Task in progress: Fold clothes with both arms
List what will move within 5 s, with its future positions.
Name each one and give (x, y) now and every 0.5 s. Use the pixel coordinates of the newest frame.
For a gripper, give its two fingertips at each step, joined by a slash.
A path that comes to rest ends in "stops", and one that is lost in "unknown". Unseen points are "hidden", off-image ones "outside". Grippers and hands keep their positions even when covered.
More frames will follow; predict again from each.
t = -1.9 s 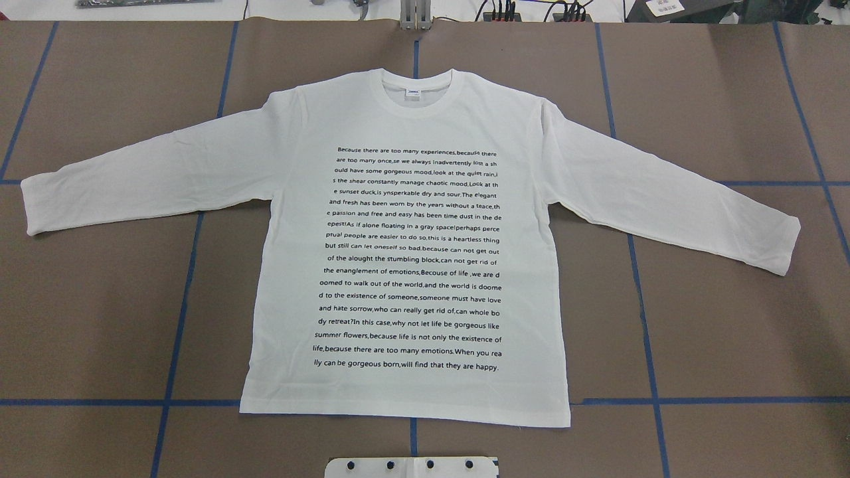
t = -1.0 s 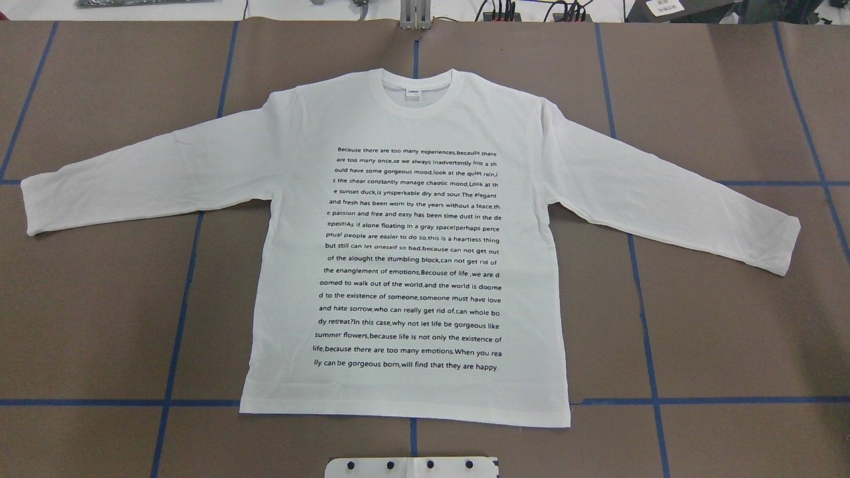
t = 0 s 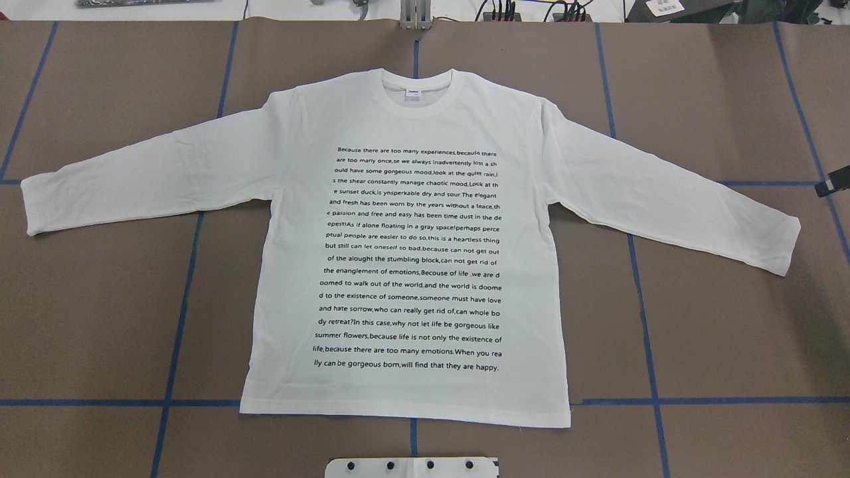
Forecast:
white long-sleeved shirt: (409, 238) (409, 238) (409, 238) (409, 238) (409, 238) (409, 238) (409, 237) (408, 237) (397, 239) (378, 243) (372, 245)
robot's right gripper: (817, 192)/outside (787, 197)/(827, 193) (774, 210)/(811, 211) (777, 221)/(814, 223) (780, 229)/(815, 231) (782, 231)/(808, 233) (789, 229)/(789, 229) (757, 201)/(757, 201) (613, 163)/(614, 163) (446, 111)/(446, 111) (338, 114)/(338, 114)

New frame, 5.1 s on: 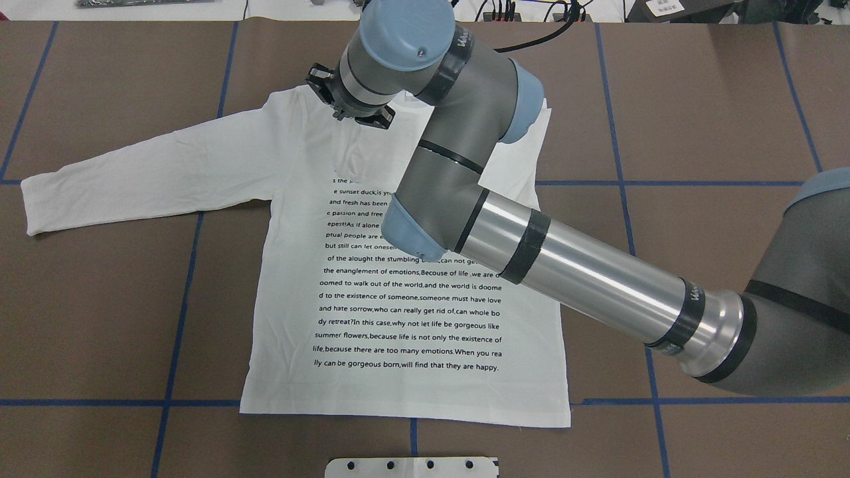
white long-sleeved shirt: (372, 246) (372, 246) (372, 246) (372, 246) (372, 246) (372, 246) (372, 246) (372, 246) (372, 246) (381, 247) (393, 248)
robot's left gripper: outside outside outside outside/(17, 161) (14, 174)/(53, 179) (15, 186)/(50, 189) (21, 193)/(49, 196) (34, 201)/(58, 204) (56, 198)/(57, 199) (106, 171)/(107, 171) (269, 153)/(270, 153)
robot's right gripper: (333, 115)/(333, 115) (310, 130)/(311, 130) (294, 144)/(305, 149) (262, 121)/(309, 149) (352, 100)/(398, 134) (400, 104)/(445, 136) (402, 105)/(448, 136) (406, 107)/(451, 139) (407, 109)/(452, 140) (443, 112)/(488, 140) (561, 108)/(606, 128)

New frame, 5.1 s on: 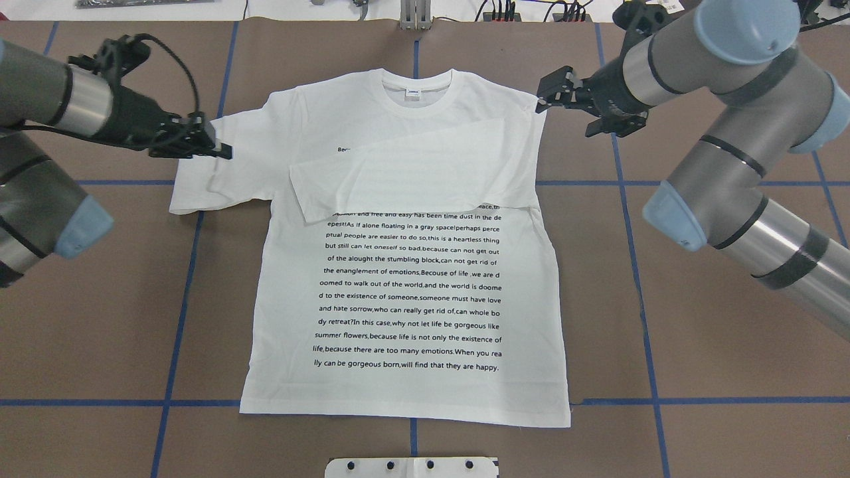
white long-sleeved shirt: (394, 248) (407, 256) stops
robot's left gripper: (287, 152)/(288, 152) (446, 141)/(447, 140) (509, 170)/(510, 169) (517, 182)/(519, 182) (514, 181)/(542, 168) (440, 191)/(473, 181) (349, 185)/(383, 183) (287, 196)/(332, 194) (281, 199)/(325, 197) stops
robot's right gripper: (571, 108)/(616, 128) (613, 111)/(659, 127) (621, 109)/(667, 126) (622, 110)/(668, 126) (622, 113)/(667, 130) (569, 180)/(613, 205) (518, 300)/(562, 332) (531, 381)/(571, 414) (538, 398)/(574, 428) (546, 405)/(574, 427) (550, 408)/(577, 429)

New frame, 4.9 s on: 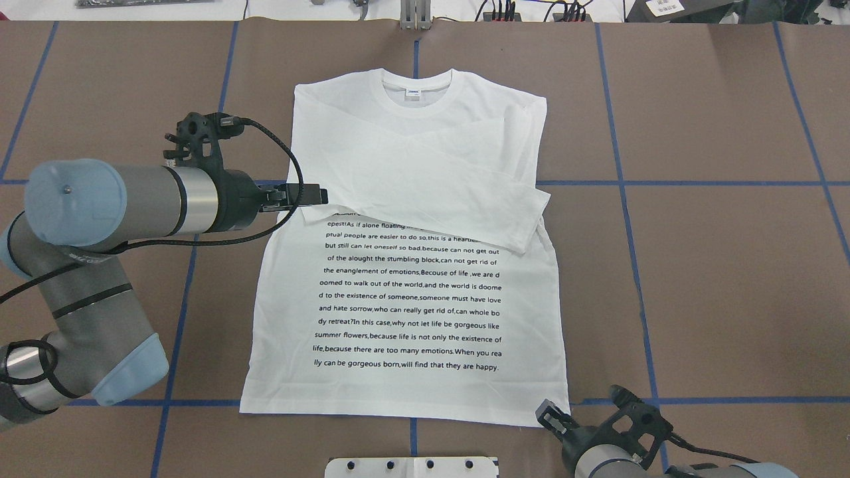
white long-sleeved shirt: (412, 259) (412, 259) (412, 259) (412, 259) (412, 259) (412, 259) (412, 259) (412, 259) (413, 263) (415, 269) (417, 276)
robot's left gripper: (282, 201)/(326, 196) (282, 201)/(326, 196) (281, 202)/(325, 196) (247, 239)/(289, 227) (249, 327)/(291, 308) (233, 382)/(272, 365) (234, 397)/(270, 383) (237, 406)/(270, 393) (247, 406)/(264, 399) (263, 411)/(265, 410) (275, 437)/(276, 436)
robot's right gripper: (549, 407)/(576, 429) (554, 413)/(572, 428) (556, 420)/(556, 420) (558, 409)/(558, 409) (562, 408)/(563, 408) (563, 408)/(563, 408) (563, 408)/(563, 409) (563, 409)/(563, 409) (563, 410)/(563, 410) (563, 414)/(563, 414) (578, 433)/(579, 433)

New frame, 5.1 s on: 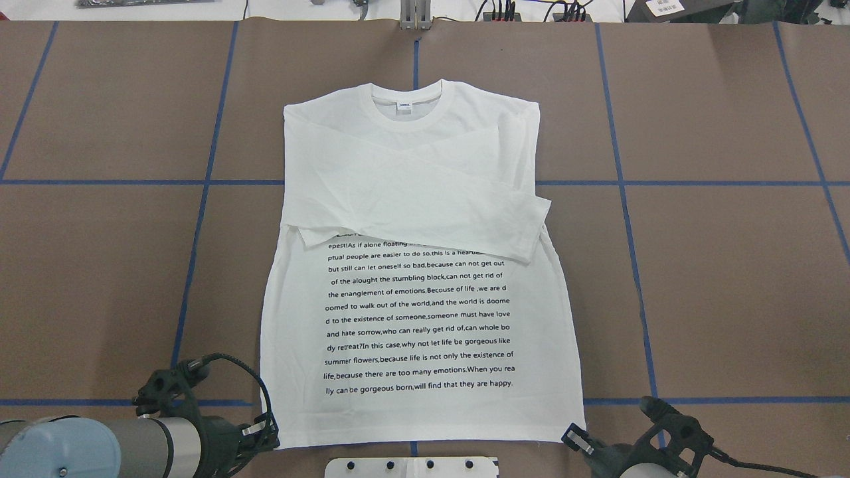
white long-sleeved shirt: (417, 276) (417, 267) (416, 240) (415, 207) (413, 185) (411, 177) stops
robot's left gripper: (275, 438)/(277, 437) (278, 414)/(279, 414) (257, 315)/(258, 314) (273, 205)/(274, 204) (266, 134)/(268, 133) (270, 119)/(271, 119) (277, 118)/(278, 117) (281, 114)/(282, 114) (267, 104)/(277, 102) (245, 78)/(263, 71) (238, 68)/(256, 62)
robot's right gripper: (580, 436)/(580, 436) (588, 413)/(588, 413) (565, 335)/(565, 335) (558, 225)/(558, 225) (569, 142)/(569, 142) (548, 105)/(549, 105) (546, 101)/(547, 101) (545, 104)/(545, 104) (535, 94)/(543, 99) (531, 92)/(547, 105) (540, 171)/(564, 191)

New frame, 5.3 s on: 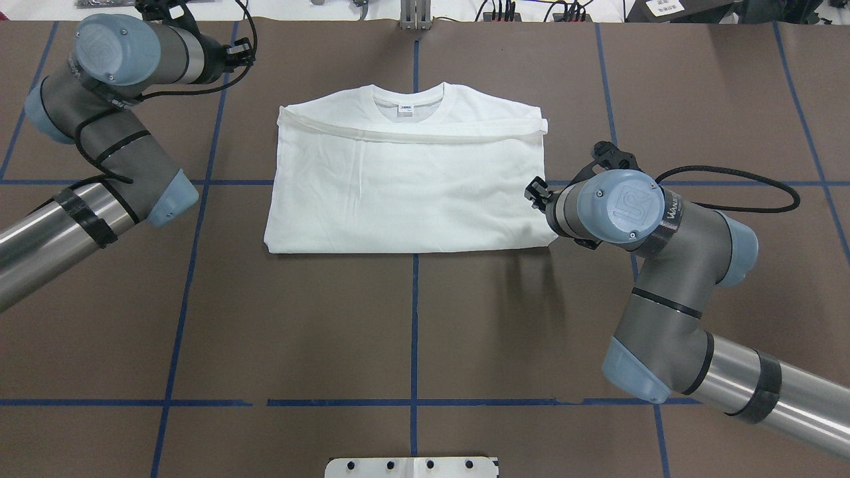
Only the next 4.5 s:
white long-sleeved shirt: (412, 175) (412, 175) (412, 175) (425, 192) (457, 247) (475, 285) (484, 307) (492, 330) stops
robot's left gripper: (235, 66)/(253, 60) (233, 66)/(251, 59) (234, 64)/(252, 57) (236, 62)/(253, 56) (259, 71)/(276, 64) (267, 98)/(284, 88) (267, 184)/(290, 168) (308, 294)/(335, 274) (319, 325)/(347, 306) (316, 319)/(341, 302)
robot's right gripper: (538, 205)/(562, 227) (536, 230)/(559, 250) (542, 229)/(547, 234) (549, 256)/(550, 256) (538, 402)/(539, 402) outside (554, 451)/outside (556, 279)/(601, 317) (566, 224)/(610, 259) (567, 222)/(611, 257)

